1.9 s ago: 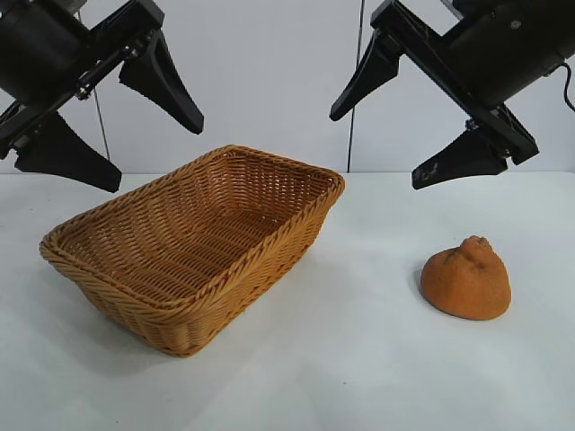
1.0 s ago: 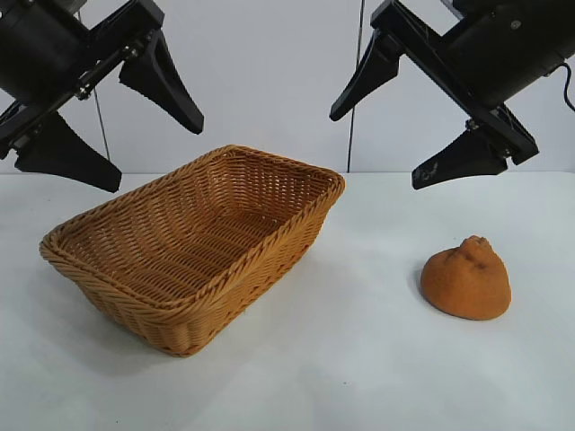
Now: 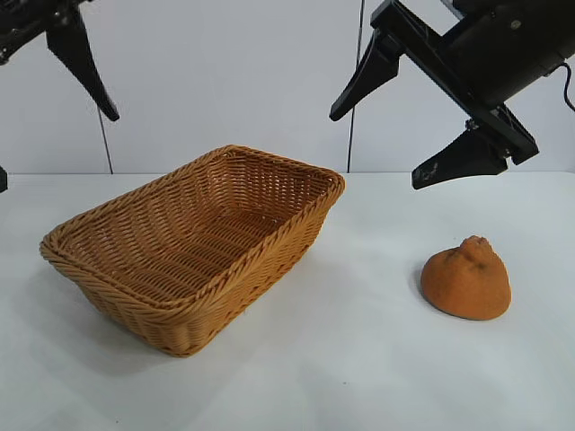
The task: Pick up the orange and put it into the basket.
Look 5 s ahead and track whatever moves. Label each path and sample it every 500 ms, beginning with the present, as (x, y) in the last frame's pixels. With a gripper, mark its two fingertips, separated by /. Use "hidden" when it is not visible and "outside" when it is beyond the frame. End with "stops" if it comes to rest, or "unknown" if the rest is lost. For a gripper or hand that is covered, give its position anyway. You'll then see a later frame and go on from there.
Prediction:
woven wicker basket: (192, 247) (192, 247) (192, 247) (192, 247) (201, 235) (219, 202) (233, 196) (239, 219) (239, 242) (252, 256) (252, 263)
robot's left gripper: (27, 179)/(98, 137) (8, 214)/(80, 170) (55, 295)/(118, 251) (78, 345)/(134, 304) (122, 323)/(129, 317) (121, 247)/(127, 242) (111, 215)/(118, 211) (121, 221)/(128, 219) (119, 244)/(126, 242) (136, 271)/(143, 268) (120, 272)/(168, 256)

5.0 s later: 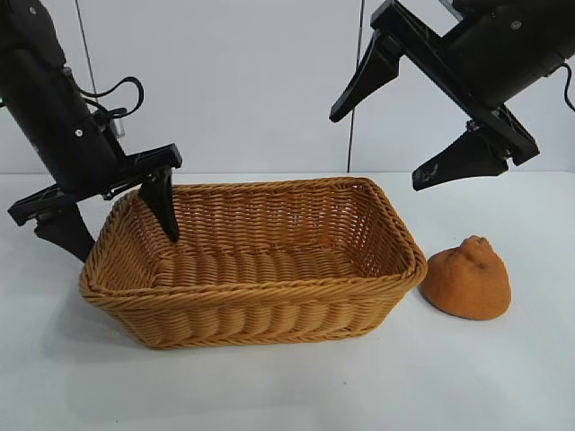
robot's left gripper: (120, 269)/(169, 253) (83, 175)/(134, 168) outside/(33, 161) outside outside stops
robot's right gripper: (349, 143)/(399, 183) (349, 143)/(399, 183) (349, 143)/(399, 183) (349, 144)/(400, 183) (349, 144)/(400, 183) (349, 144)/(400, 184) (367, 150)/(422, 181) (462, 145)/(527, 156) (470, 184)/(532, 202) (452, 272)/(510, 288) (477, 286)/(482, 287)

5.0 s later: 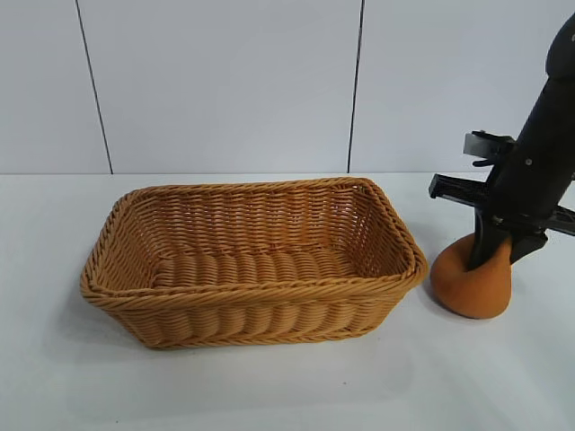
plush orange: (473, 276) (485, 160) (411, 108) (275, 169) (261, 247) (267, 263) stops
robot's right gripper: (477, 284)/(482, 286) (487, 158)/(492, 159) (407, 108)/(412, 110) (269, 162)/(274, 164) (263, 248)/(269, 249) (248, 204)/(300, 208) (301, 155)/(354, 151) (463, 134)/(517, 133) (514, 151)/(571, 152) outside outside

